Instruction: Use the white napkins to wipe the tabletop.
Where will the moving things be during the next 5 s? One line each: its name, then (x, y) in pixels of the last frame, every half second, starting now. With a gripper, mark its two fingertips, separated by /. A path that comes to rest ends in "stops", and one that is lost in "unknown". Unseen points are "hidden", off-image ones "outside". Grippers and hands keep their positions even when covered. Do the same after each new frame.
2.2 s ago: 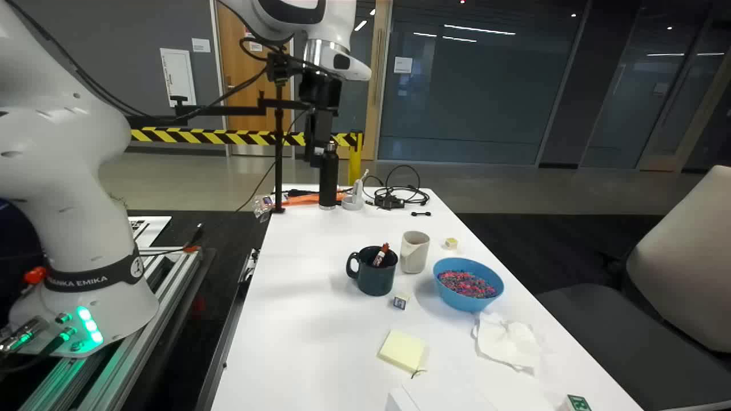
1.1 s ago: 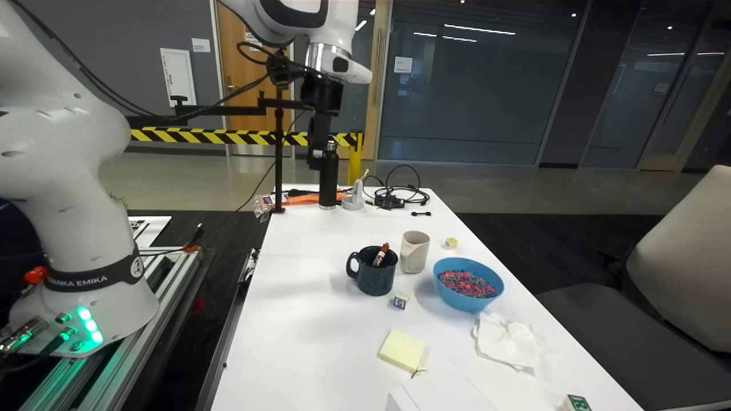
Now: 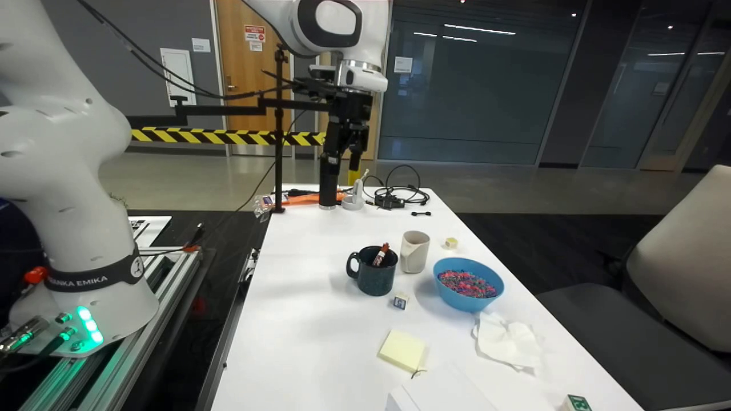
gripper: (336, 175)/(354, 171) (346, 189)/(375, 186) (359, 209)/(392, 204) (375, 205)/(406, 199) (377, 211)/(407, 206) (408, 229)/(434, 222) (435, 238)/(459, 230) (463, 259)/(490, 249) (475, 266)/(503, 257) (469, 282)/(486, 269) (481, 304)/(490, 288)

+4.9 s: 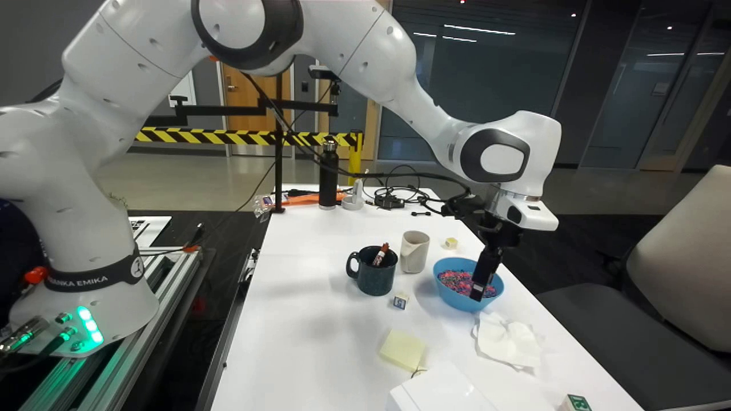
gripper: (476, 299)/(486, 284) (490, 312)/(500, 295) (497, 321)/(506, 304) (493, 322)/(502, 305) (483, 332)/(492, 314) (491, 332)/(500, 315) (496, 335)/(509, 319) (491, 347)/(504, 330) (492, 344)/(504, 328) (492, 345)/(501, 334) (496, 342)/(497, 340)

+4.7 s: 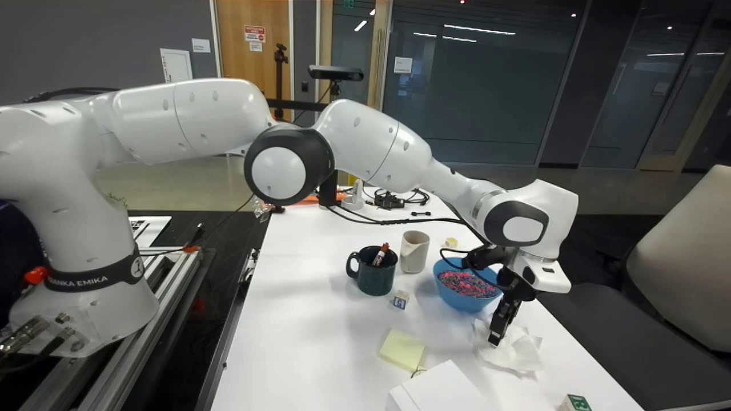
white paper napkin: (507, 347) (505, 352) (508, 352) (511, 351) (513, 352) (513, 358) (511, 363) (510, 366) (515, 372) stops
gripper: (494, 344)/(499, 337) (497, 342)/(497, 341) (505, 340)/(511, 331) (506, 338)/(518, 320) (497, 349)/(510, 331) (498, 353)/(507, 339) (503, 350)/(506, 345) (506, 349)/(506, 348) (513, 354)/(513, 354) (515, 358)/(515, 358) (512, 360)/(512, 360)

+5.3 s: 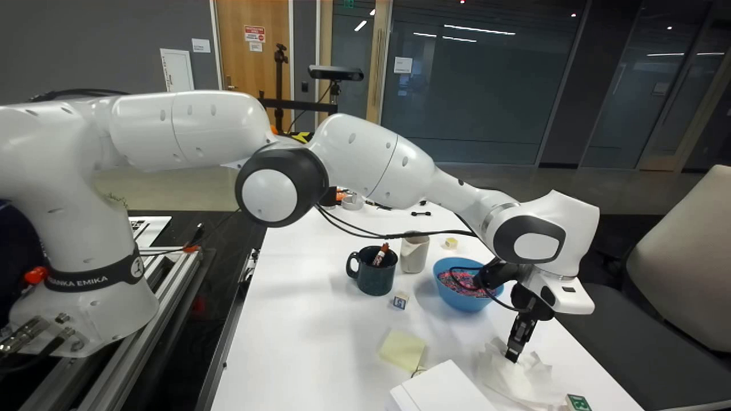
white paper napkin: (515, 378) (520, 377) (524, 377) (523, 376) (518, 372) (512, 364) (504, 366) (498, 368) (481, 367) (464, 361) (460, 358)
gripper: (512, 360)/(512, 360) (511, 360)/(511, 359) (511, 358)/(511, 358) (507, 360)/(507, 360) (499, 355)/(499, 355) (493, 348)/(493, 347) (485, 345)/(485, 345) (474, 345)/(474, 345) (452, 353)/(452, 352) (428, 354)/(428, 353) (439, 338)/(439, 338)

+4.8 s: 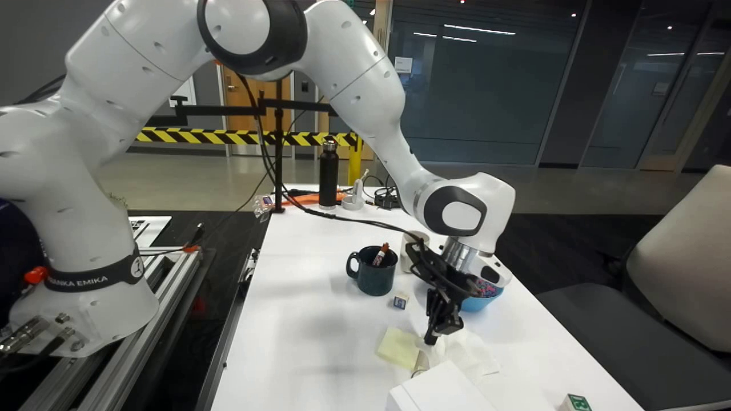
white paper napkin: (458, 356) (464, 360) (481, 371) (497, 379) (494, 374) (482, 365) (471, 362) (460, 359) (466, 364) (479, 371) (493, 379)
gripper: (430, 343)/(430, 343) (449, 342)/(449, 342) (464, 359)/(464, 359) (485, 375)/(485, 375) (482, 367)/(482, 367) (473, 355)/(473, 355) (460, 353)/(460, 353) (442, 352)/(442, 351) (453, 357)/(453, 357) (480, 385)/(480, 384) (483, 382)/(483, 381)

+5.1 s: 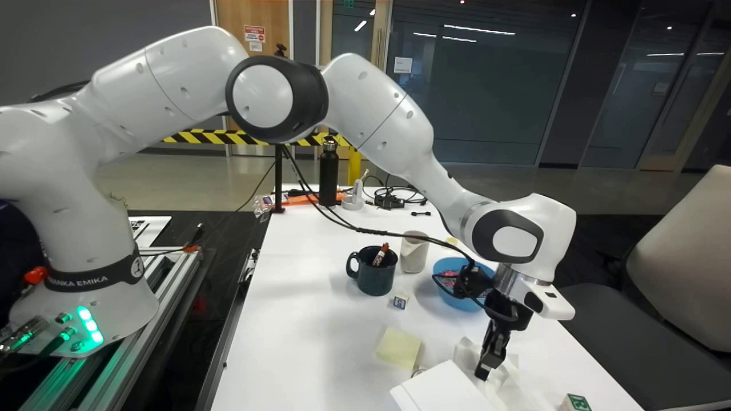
white paper napkin: (495, 380) (478, 368) (466, 364) (470, 368) (486, 374) (486, 369) (485, 366) (487, 366) (489, 365) (491, 364) (488, 359)
gripper: (482, 378)/(482, 378) (465, 360)/(465, 359) (451, 356)/(451, 356) (458, 361)/(458, 361) (474, 369)/(474, 369) (475, 363)/(475, 362) (472, 355)/(472, 355) (472, 365)/(472, 355) (478, 371)/(478, 351) (480, 362)/(483, 345) (475, 345)/(479, 333)

